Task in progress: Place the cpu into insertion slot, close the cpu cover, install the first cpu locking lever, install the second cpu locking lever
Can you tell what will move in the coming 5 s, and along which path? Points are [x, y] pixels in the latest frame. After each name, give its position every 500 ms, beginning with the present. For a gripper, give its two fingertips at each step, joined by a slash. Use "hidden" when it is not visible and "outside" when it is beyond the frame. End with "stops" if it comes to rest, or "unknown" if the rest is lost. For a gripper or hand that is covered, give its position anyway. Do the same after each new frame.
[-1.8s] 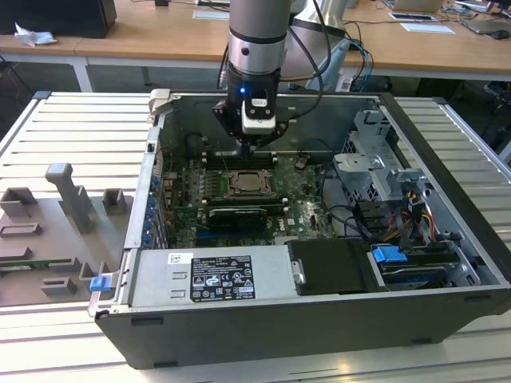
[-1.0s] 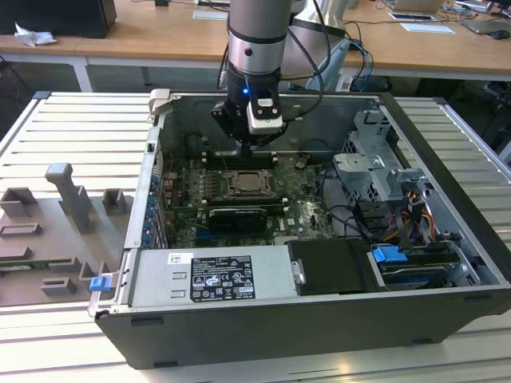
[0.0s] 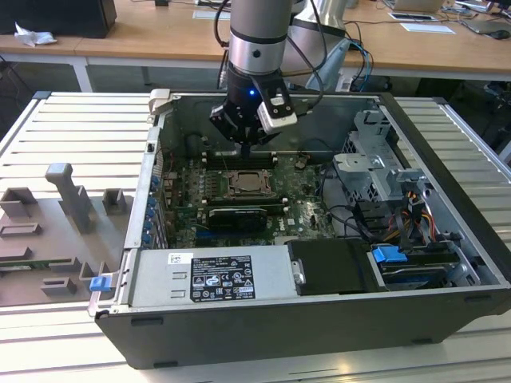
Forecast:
gripper: [245, 160]/[245, 160] [245, 160]/[245, 160] [245, 160]/[245, 160] [245, 160]/[244, 160] [237, 160]/[237, 160] [233, 160]/[233, 160] [231, 159]/[230, 159] [226, 159]/[226, 159] [219, 160]/[219, 160] [215, 159]/[214, 159] [213, 157]/[213, 157]

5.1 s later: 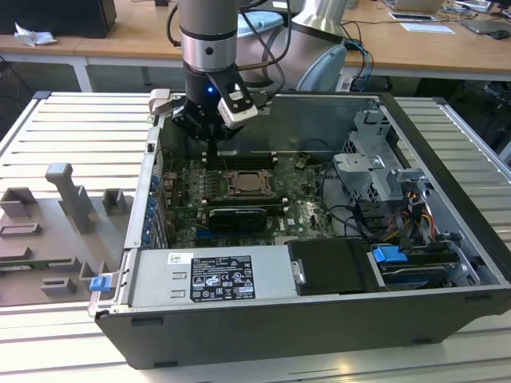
metal CPU locking lever: [224, 162] [224, 162] [224, 162] [224, 162] [224, 162] [226, 162] [230, 161] [241, 163] [245, 164] stops
gripper: [213, 157]/[212, 157] [211, 158]/[211, 158] [210, 158]/[210, 158] [209, 157]/[209, 157] [211, 153]/[210, 153] [221, 152]/[220, 152] [226, 152]/[226, 152] [232, 153]/[232, 153] [236, 153]/[236, 153] stops

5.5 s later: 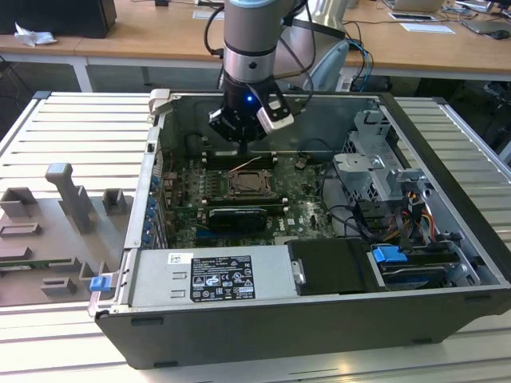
gripper: [243, 155]/[242, 155] [245, 157]/[245, 157] [247, 159]/[246, 159] [249, 159]/[248, 159] [250, 159]/[250, 159] [252, 160]/[252, 160] [254, 163]/[254, 163] [255, 165]/[255, 165] stops

